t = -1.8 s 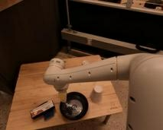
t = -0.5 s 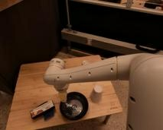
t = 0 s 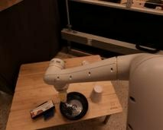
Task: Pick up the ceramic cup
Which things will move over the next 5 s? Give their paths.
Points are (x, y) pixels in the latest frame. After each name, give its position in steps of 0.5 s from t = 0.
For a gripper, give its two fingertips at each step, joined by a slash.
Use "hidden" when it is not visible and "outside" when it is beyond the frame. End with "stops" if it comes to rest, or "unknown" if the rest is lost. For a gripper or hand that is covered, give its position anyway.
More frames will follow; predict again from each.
robot's right gripper: (67, 82)/(65, 101) (68, 82)/(65, 100) (85, 80)/(80, 98) (106, 83)/(98, 99) (116, 83)/(107, 99) (104, 81)/(97, 96) (98, 80)/(94, 96) (99, 83)/(95, 98) (99, 86)/(94, 101) stops

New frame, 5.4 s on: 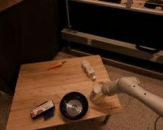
robot's right gripper: (98, 83)/(94, 99) (97, 82)/(93, 97) (95, 87)/(93, 93) (94, 89)/(94, 90) stops

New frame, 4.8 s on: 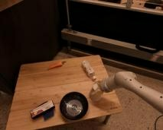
robot's right gripper: (95, 89)/(94, 90) (95, 89)/(94, 91) (95, 87)/(93, 93) (95, 87)/(93, 93) (95, 86)/(93, 93) (96, 82)/(93, 97) (96, 82)/(93, 98) (97, 81)/(98, 99) (97, 80)/(99, 99) (96, 80)/(99, 99) (101, 80)/(98, 98)

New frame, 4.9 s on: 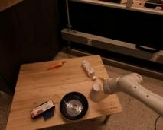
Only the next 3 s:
robot's right gripper: (99, 80)/(99, 98) (107, 80)/(100, 97) (109, 81)/(101, 96) (111, 73)/(100, 84) (106, 71)/(97, 82) (98, 80)/(90, 95) (98, 82)/(89, 96)

